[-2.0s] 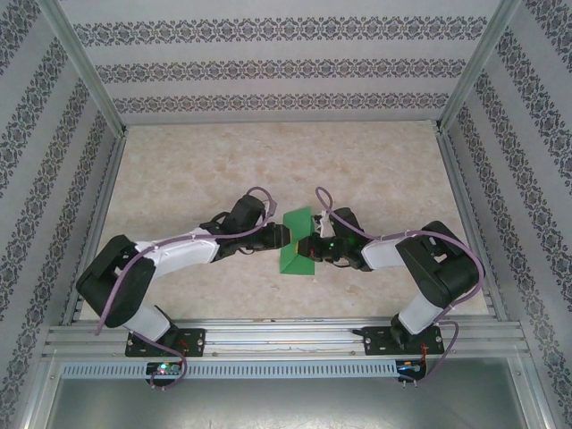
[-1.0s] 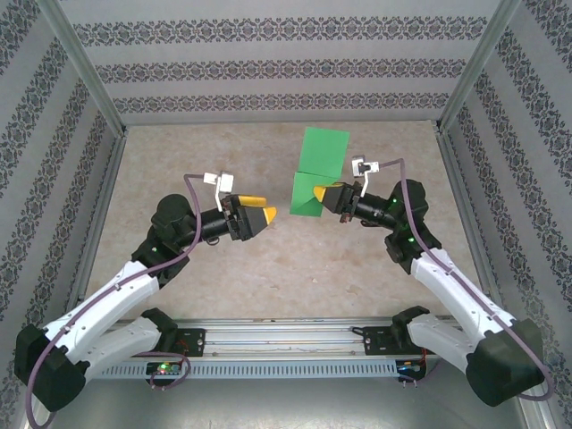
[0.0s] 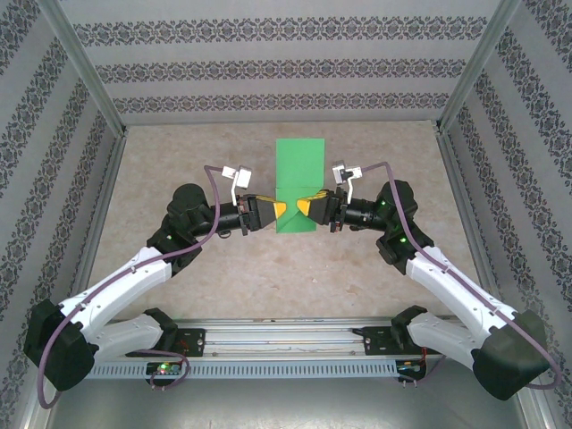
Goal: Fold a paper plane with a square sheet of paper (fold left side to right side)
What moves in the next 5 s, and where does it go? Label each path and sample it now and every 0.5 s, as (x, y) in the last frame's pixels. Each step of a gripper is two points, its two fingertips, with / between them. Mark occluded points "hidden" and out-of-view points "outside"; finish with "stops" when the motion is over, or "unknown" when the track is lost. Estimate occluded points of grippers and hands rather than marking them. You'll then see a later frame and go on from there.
green paper sheet: (299, 184) (292, 185) (276, 207) (257, 226) (257, 245) (264, 251) (271, 250) stops
robot's left gripper: (285, 205)/(286, 207) (278, 206)/(278, 206) (272, 232)/(272, 232) (252, 247)/(252, 247) (259, 257)/(259, 257) (271, 262)/(276, 264) (281, 256)/(298, 258) (266, 232)/(286, 230) (245, 235)/(259, 232) (242, 238)/(256, 235) (243, 245)/(258, 242)
robot's right gripper: (298, 203)/(298, 202) (315, 206)/(323, 199) (354, 222)/(385, 226) (369, 223)/(402, 231) (371, 225)/(403, 235) (367, 225)/(398, 234) (362, 227)/(393, 236) (342, 230)/(356, 237) (293, 254)/(296, 255) (277, 247)/(278, 247) (280, 251)/(281, 251)

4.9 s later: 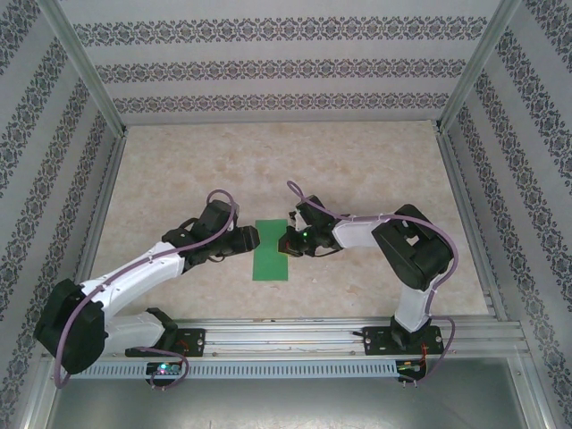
robot's left gripper: (242, 242)/(256, 239) (255, 260)/(266, 257) (260, 266)/(268, 263) (266, 262)/(272, 260) (263, 258)/(273, 254) (266, 255)/(270, 253) (268, 255)/(268, 255) stops
robot's right gripper: (279, 251)/(279, 251) (287, 253)/(287, 253) (287, 254)/(287, 254) (287, 253)/(288, 253) (287, 254)/(288, 254) (287, 254)/(288, 254) (288, 254)/(289, 255) (295, 229)/(303, 231) (305, 246)/(318, 240) (293, 286)/(306, 266) (278, 291)/(288, 268)

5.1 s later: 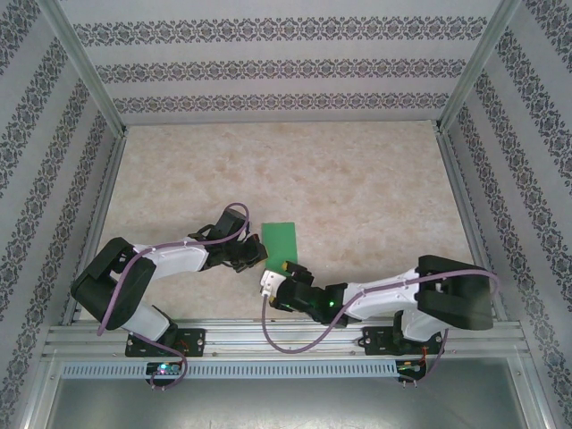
robot's left gripper: (267, 257)/(267, 257) (267, 257)/(267, 257) (267, 257)/(267, 257) (262, 256)/(269, 251) (259, 236)/(263, 234) (274, 238)/(275, 238) (281, 239)/(282, 239) (285, 243)/(285, 242) stops
robot's right gripper: (274, 291)/(284, 268) (267, 283)/(274, 267) (269, 276)/(273, 270) (272, 269)/(272, 269) (279, 270)/(279, 270) (280, 272)/(280, 272) (279, 275)/(280, 275) (284, 269)/(284, 269) (291, 267)/(291, 267) (295, 266)/(295, 266) (297, 266)/(297, 266)

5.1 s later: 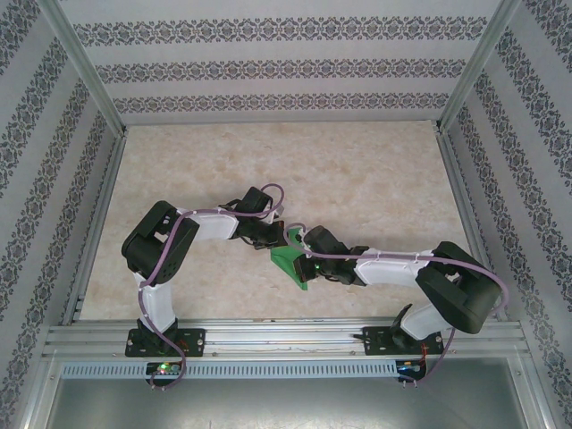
robot's left gripper: (288, 245)/(288, 245) (288, 245)/(288, 245) (288, 245)/(288, 245) (288, 245)/(288, 245) (288, 245)/(288, 245) (288, 245)/(288, 245) (289, 230)/(291, 230) (269, 244)/(269, 244) (280, 256)/(280, 256) (284, 260)/(284, 260) (283, 261)/(284, 261)

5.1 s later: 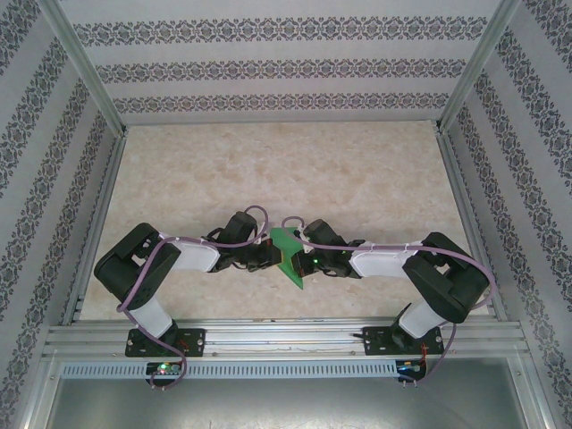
robot's right gripper: (294, 264)/(294, 264) (294, 263)/(294, 263) (293, 263)/(293, 263) (293, 263)/(294, 262) (296, 253)/(304, 251) (302, 274)/(302, 274) (295, 281)/(295, 281) (295, 281)/(295, 281) (295, 284)/(296, 284) stops

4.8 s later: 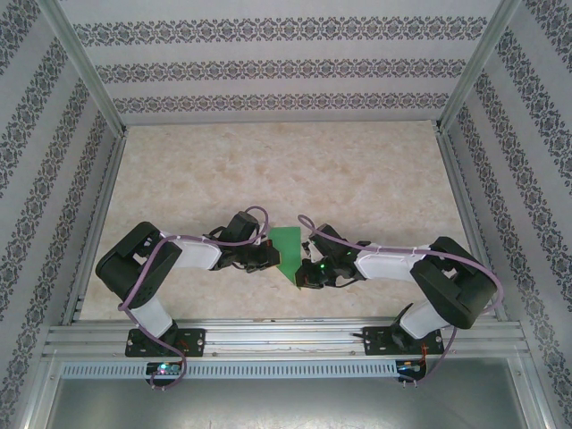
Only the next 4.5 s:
robot's left gripper: (280, 263)/(281, 263) (278, 258)/(278, 257) (284, 276)/(284, 276) (289, 273)/(289, 273) (288, 272)/(288, 272) (286, 271)/(287, 271) (279, 264)/(280, 264) (270, 256)/(271, 256) (260, 246)/(260, 246) (275, 259)/(275, 259)

